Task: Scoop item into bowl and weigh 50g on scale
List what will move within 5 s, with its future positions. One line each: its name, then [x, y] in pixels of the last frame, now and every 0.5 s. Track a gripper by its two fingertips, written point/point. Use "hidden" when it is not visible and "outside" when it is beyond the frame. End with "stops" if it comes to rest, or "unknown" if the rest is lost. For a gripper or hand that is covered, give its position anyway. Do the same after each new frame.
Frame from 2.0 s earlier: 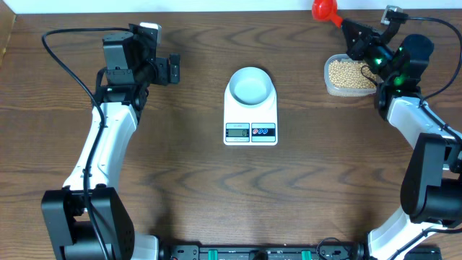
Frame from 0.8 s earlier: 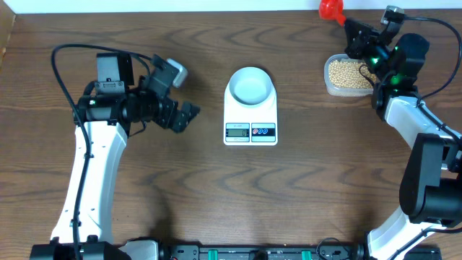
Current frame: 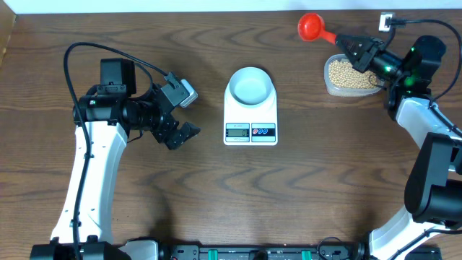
red measuring scoop: [315, 29] [313, 33] [310, 38] [306, 40] [302, 43] [302, 59] [358, 64] [365, 69] [369, 72] [366, 72] [360, 72]
robot's right gripper: [337, 37]/[337, 37] [335, 38]/[335, 38] [331, 46]/[331, 46] [332, 45]/[332, 45] [325, 45]/[325, 45] [323, 62]/[323, 62] [370, 72]/[370, 72] [371, 78]/[371, 78] [371, 79]/[371, 79] [365, 79]/[365, 79] [356, 81]/[356, 81]

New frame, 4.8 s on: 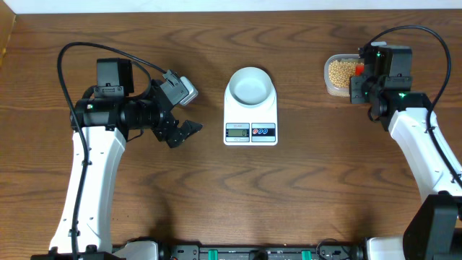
red measuring scoop: [362, 72] [355, 74] [354, 77] [354, 77] [363, 76] [365, 75] [363, 72] [361, 70] [347, 64] [330, 58] [313, 51]
robot's right gripper: [362, 79]/[362, 79] [355, 80]/[355, 80] [363, 83]/[363, 83] [363, 86]/[363, 86] [378, 85]/[378, 85] [380, 81]/[380, 81] [380, 79]/[380, 79] [378, 77]/[378, 77] [379, 70]/[379, 70] [366, 64]/[366, 64] [333, 58]/[333, 58]

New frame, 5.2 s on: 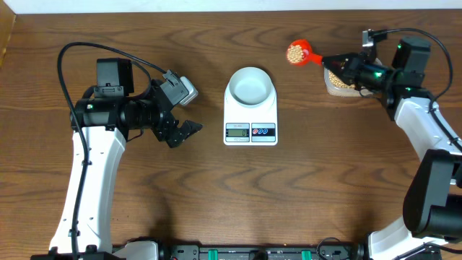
red measuring scoop: [303, 54] [276, 58] [266, 67] [262, 71] [262, 72] [263, 72] [263, 72] [262, 72] [260, 72] stops
robot's right gripper: [321, 60]/[321, 60] [295, 64]/[295, 64] [283, 69]/[283, 69] [281, 76]/[281, 76] [281, 76]/[281, 76] [282, 76]/[282, 76] [282, 77]/[282, 77] [282, 77]/[282, 77] [281, 78]/[281, 78] stops

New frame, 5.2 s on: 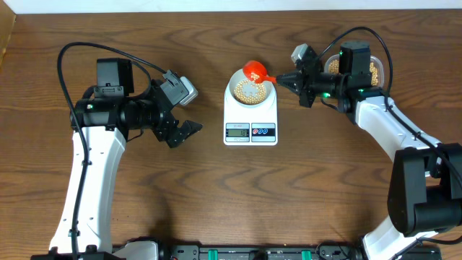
red measuring scoop: [258, 73] [256, 73] [257, 74] [257, 75] [292, 66] [335, 55] [362, 48] hidden hidden hidden [359, 76]
robot's right gripper: [277, 78]/[277, 78] [276, 78]/[276, 78] [277, 81]/[277, 81] [277, 82]/[277, 82] [281, 65]/[281, 65] [340, 60]/[340, 60] [372, 73]/[372, 73] [363, 80]/[363, 80] [368, 79]/[368, 79] [351, 87]/[351, 87] [360, 86]/[360, 86]

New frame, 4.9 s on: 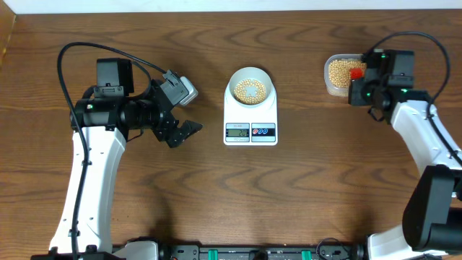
red measuring scoop: [358, 75] [364, 79] [368, 78] [365, 77] [364, 77] [362, 77] [361, 74] [358, 65] [331, 57] [296, 56] [275, 61]
robot's right gripper: [357, 86]/[357, 86] [371, 86]/[371, 86] [381, 85]/[381, 85] [380, 85]/[380, 85] [378, 85]/[378, 85] [379, 85]/[379, 85] [379, 83]/[379, 83] [377, 73]/[377, 73] [348, 64]/[348, 64] [316, 63]/[316, 63] [293, 67]/[293, 67]

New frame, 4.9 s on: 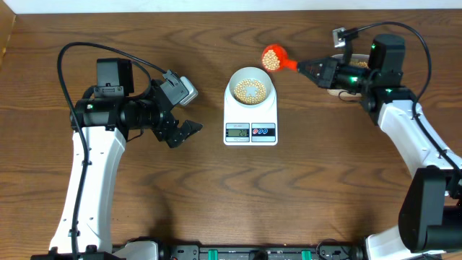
red measuring scoop: [278, 59] [263, 69] [260, 73] [257, 75] [259, 73] [261, 71] [260, 71] [257, 73] [255, 74] [256, 72] [257, 70]
robot's right gripper: [297, 65]/[297, 65] [284, 73]/[284, 73] [279, 77]/[279, 77] [277, 79]/[277, 79] [278, 79]/[278, 79] [280, 77]/[280, 77] [281, 76]/[281, 76] [280, 76]/[280, 76] [273, 79]/[273, 79] [275, 77]/[275, 77] [275, 76]/[275, 76]

